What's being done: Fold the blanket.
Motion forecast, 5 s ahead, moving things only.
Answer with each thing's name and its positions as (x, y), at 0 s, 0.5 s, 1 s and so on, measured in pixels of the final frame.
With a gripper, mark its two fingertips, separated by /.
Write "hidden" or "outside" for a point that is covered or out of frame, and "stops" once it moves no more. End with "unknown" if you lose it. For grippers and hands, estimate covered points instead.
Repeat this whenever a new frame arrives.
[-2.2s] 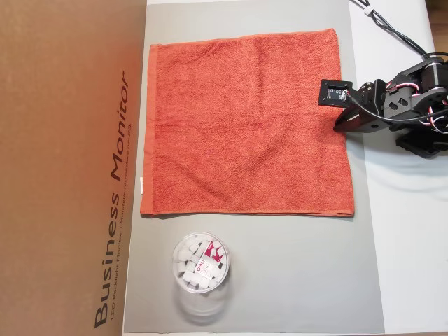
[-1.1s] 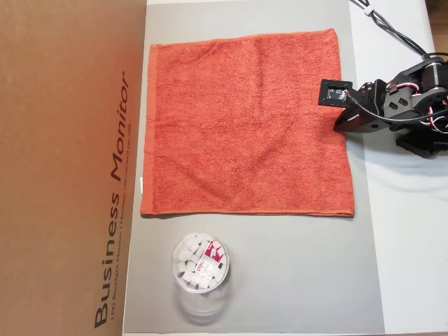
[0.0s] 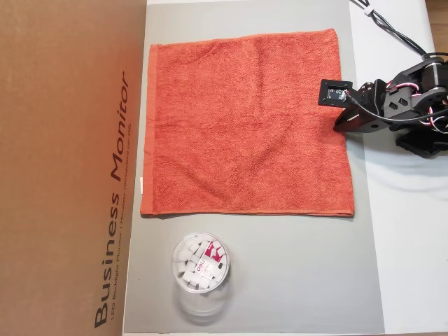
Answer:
gripper: (335, 127)/(335, 127) (337, 122)/(337, 122) (335, 113)/(335, 112) (333, 79)/(333, 79) (341, 41)/(341, 41) (373, 23)/(373, 23) (368, 12)/(380, 14) outside/(372, 1) (340, 5)/(355, 6) (327, 28)/(341, 25) (325, 38)/(339, 35)

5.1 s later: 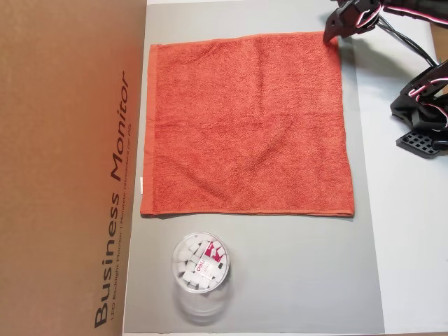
orange towel: (247, 125) (247, 125) (247, 125) (248, 124) (251, 124) (253, 124) (252, 123) (248, 123) (240, 127) (232, 134) (226, 139)
gripper: (324, 40)/(338, 36) (321, 44)/(335, 40) (320, 45)/(329, 41) (323, 43)/(323, 43) (329, 39)/(329, 39) (340, 31)/(340, 31) (332, 21)/(332, 21) (299, 8)/(299, 8) (257, 17)/(257, 17) (225, 61)/(225, 61) (193, 98)/(193, 98)

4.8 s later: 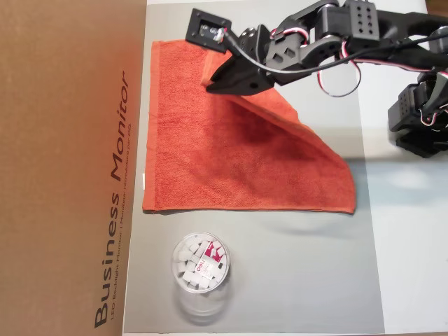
orange towel: (227, 137) (224, 141) (222, 144) (221, 145) stops
gripper: (205, 89)/(205, 89) (184, 113)/(184, 113) (171, 136)/(171, 136) (160, 157)/(160, 157) (167, 194)/(167, 194) (171, 199)/(171, 199) (170, 204)/(163, 192) (174, 217)/(168, 203) (183, 200)/(178, 184) (215, 183)/(212, 168) (272, 159)/(267, 143)

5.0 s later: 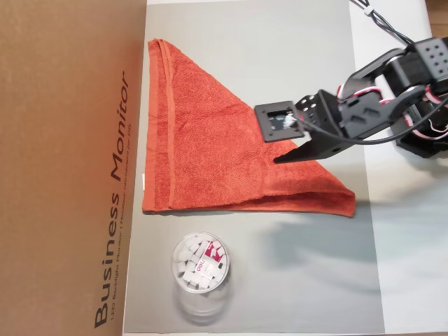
orange towel: (221, 147) (221, 147) (221, 147) (221, 147) (221, 147) (221, 147) (221, 147) (221, 147) (221, 147) (223, 148) (236, 153)
gripper: (272, 159)/(267, 143) (328, 145)/(314, 133) (355, 170)/(340, 168) (362, 181)/(347, 181) (366, 187)/(351, 190) (353, 199)/(339, 202) (354, 197)/(339, 200) (348, 203)/(345, 204) (348, 203)/(347, 203) (355, 197)/(355, 197) (374, 202)/(374, 202)

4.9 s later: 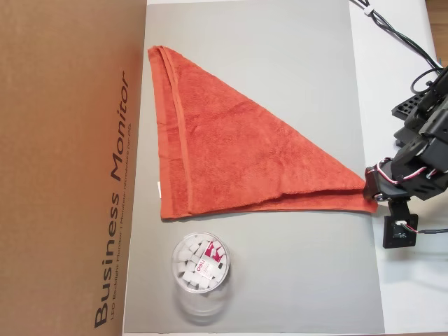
orange towel: (233, 152) (246, 158) (252, 160) (248, 157) (244, 153) (234, 144) (226, 134) (225, 135) (224, 140) stops
gripper: (371, 200)/(371, 200) (388, 213)/(388, 213) (396, 219)/(396, 219) (385, 213)/(385, 213) (349, 178)/(349, 178) (292, 135)/(292, 135) (240, 67)/(240, 67) (198, 9)/(198, 9) (197, 14)/(197, 14) (235, 78)/(238, 59) (235, 99)/(239, 81)

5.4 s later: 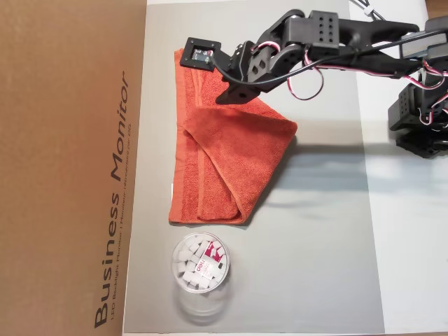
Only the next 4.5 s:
orange towel: (224, 140) (224, 140) (224, 140) (224, 140) (224, 141) (225, 141) (223, 137) (217, 120) (211, 102) (206, 94)
gripper: (214, 100)/(219, 83) (193, 106)/(198, 89) (194, 131)/(197, 114) (209, 123)/(213, 107) (217, 126)/(221, 111) (219, 135)/(221, 125) (214, 122)/(214, 122) (208, 88)/(208, 88) (197, 40)/(197, 39) (190, 26)/(191, 25)

